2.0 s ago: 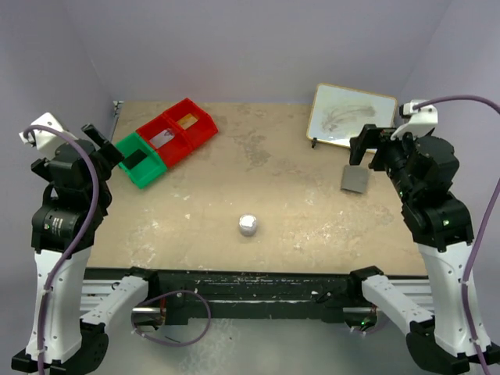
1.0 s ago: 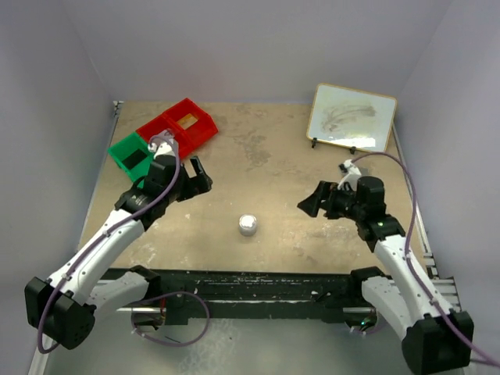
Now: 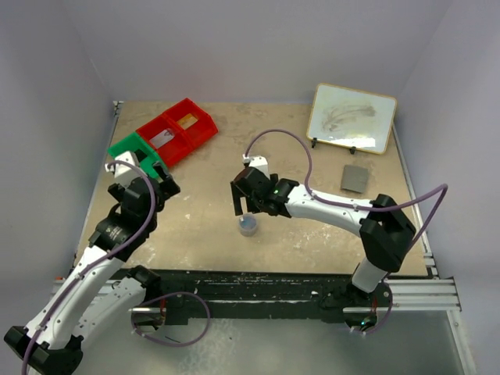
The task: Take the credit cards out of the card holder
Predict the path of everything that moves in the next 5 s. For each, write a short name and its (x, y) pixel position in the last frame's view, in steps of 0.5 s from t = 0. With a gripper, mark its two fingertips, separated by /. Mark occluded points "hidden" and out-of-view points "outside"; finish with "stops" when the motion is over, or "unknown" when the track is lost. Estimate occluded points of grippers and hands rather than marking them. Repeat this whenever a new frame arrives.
small round clear jar: (248, 225) hidden hidden (288, 226) (290, 232) (296, 236) (304, 238) (316, 241) (336, 244) (343, 245) (343, 245)
robot's left gripper: (141, 190)/(170, 176) (126, 195)/(154, 178) (120, 198)/(149, 179) (121, 198)/(150, 179) (122, 200)/(150, 181) (124, 200)/(152, 182) (123, 200)/(152, 182) (123, 200)/(152, 182) (157, 188)/(186, 175) (171, 157)/(194, 143) (178, 139)/(195, 129)
robot's right gripper: (240, 207)/(266, 201) (234, 219)/(259, 212) (276, 235)/(302, 235) (257, 201)/(283, 201) (312, 216)/(337, 225) (273, 218)/(300, 219) (308, 223)/(335, 233) (256, 218)/(279, 222) (298, 227)/(321, 240) (301, 209)/(323, 220) (298, 204)/(322, 213)

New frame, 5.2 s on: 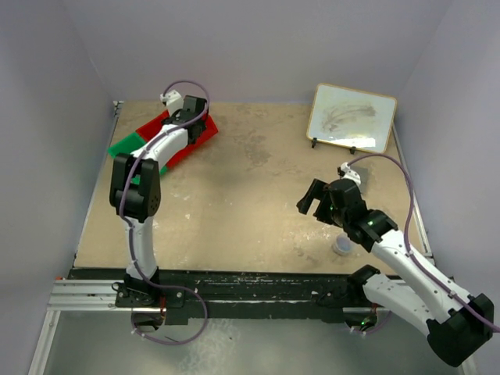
joined green and red bins: (163, 142) (163, 141) (165, 141) (174, 144) (195, 152) (215, 161) (229, 167) (235, 166) (238, 164) stops
grey card holder: (355, 179) (355, 179) (355, 179) (354, 179) (354, 179) (353, 178) (337, 182) (319, 191) (311, 202) (299, 218) (280, 228)
robot's left gripper: (177, 139)/(194, 129) (180, 139)/(191, 133) (185, 140)/(191, 137) (190, 146)/(195, 144) (214, 160)/(219, 159) (229, 169)/(235, 168) (247, 178)/(252, 178) (252, 177)/(257, 176) (256, 175)/(265, 173) (250, 172)/(269, 167) (197, 195)/(216, 184)
robot's right gripper: (299, 204)/(322, 212) (300, 183)/(326, 189) (327, 166)/(353, 175) (358, 165)/(381, 180) (360, 171)/(381, 186) (353, 170)/(370, 180) (339, 177)/(347, 180) (324, 183)/(326, 184) (322, 186)/(323, 187) (307, 204)/(308, 204) (281, 216)/(282, 215)

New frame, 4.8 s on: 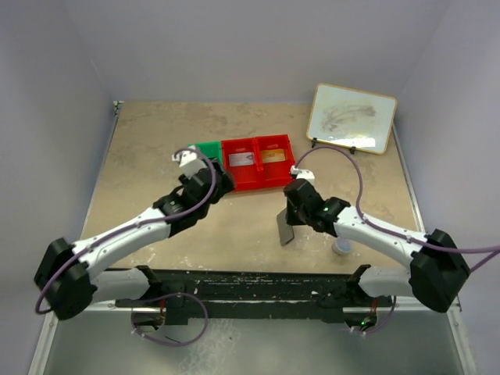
grey card holder: (285, 227) (268, 230) (263, 232) (263, 232) (263, 232) (263, 232) (264, 233) (264, 233) (262, 232) (258, 232) (253, 233)
robot's left gripper: (211, 184)/(231, 175) (177, 204)/(194, 190) (162, 204)/(180, 187) (222, 201)/(240, 199) (260, 213)/(272, 222) (262, 222)/(269, 232) (262, 226)/(266, 233) (261, 227)/(264, 231) (260, 229)/(262, 231) (253, 230)/(255, 232) (249, 230)/(251, 232)
robot's right gripper: (287, 216)/(288, 216) (261, 217)/(263, 216) (229, 220)/(244, 217) (263, 213)/(280, 215) (276, 224)/(291, 229) (279, 222)/(294, 226) (275, 225)/(289, 229) (272, 225)/(286, 229) (268, 227)/(279, 228) (266, 223)/(271, 223) (262, 229)/(271, 229)

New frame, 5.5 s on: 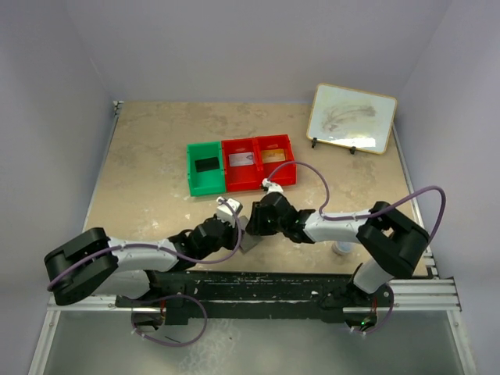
robot's left gripper: (242, 230)/(244, 231) (236, 227)/(239, 228) (225, 229)/(229, 230) (218, 231)/(233, 228) (220, 229)/(239, 222) (222, 235)/(241, 228) (224, 239)/(239, 234) (221, 239)/(236, 233) (221, 238)/(234, 233) (220, 239)/(224, 237) (226, 231)/(228, 231)
robot's right gripper: (249, 229)/(257, 228) (249, 231)/(259, 230) (240, 230)/(247, 228) (238, 232)/(243, 230) (245, 230)/(250, 229) (251, 227)/(256, 227) (252, 226)/(258, 226) (252, 228)/(258, 228) (250, 228)/(256, 228) (248, 229)/(254, 228) (248, 224)/(258, 223)

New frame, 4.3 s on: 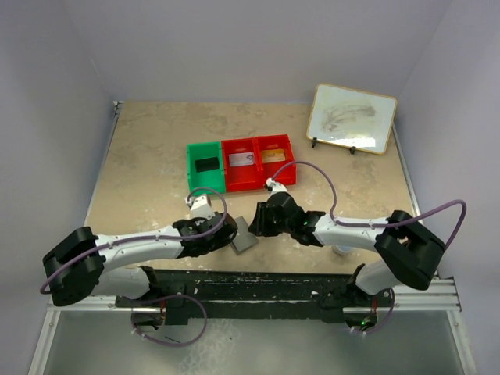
grey card holder: (241, 235) (246, 232) (250, 230) (256, 229) (261, 232) (255, 233) stops
robot's left gripper: (220, 239)/(227, 236) (223, 238)/(224, 237) (242, 217)/(244, 217) (250, 218)/(251, 217) (250, 221)/(252, 221) (224, 235)/(225, 235) stops
robot's right gripper: (249, 229)/(255, 228) (246, 227)/(253, 226) (266, 210)/(277, 211) (272, 208)/(286, 211) (270, 212)/(283, 213) (262, 221)/(271, 222) (259, 212)/(268, 213) (259, 219)/(269, 220) (254, 217)/(264, 217) (241, 223)/(249, 222) (244, 217)/(255, 216)

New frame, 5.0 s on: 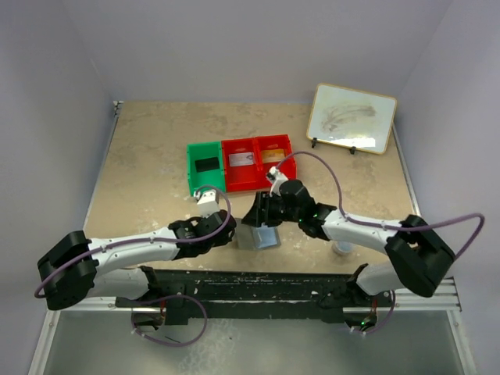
robot's left gripper: (226, 233)/(227, 233) (225, 233)/(227, 233) (225, 233)/(227, 233) (225, 233)/(227, 233) (226, 234)/(227, 234) (225, 234)/(227, 234) (218, 237)/(223, 235) (220, 227)/(230, 224) (234, 237)/(237, 236) stops
robot's right gripper: (243, 220)/(254, 218) (258, 218)/(270, 218) (258, 222)/(271, 223) (255, 223)/(266, 223) (250, 223)/(258, 222) (237, 232)/(245, 231) (234, 232)/(243, 231) (237, 233)/(244, 232) (242, 229)/(250, 229) (244, 232)/(252, 232) (246, 234)/(251, 235)

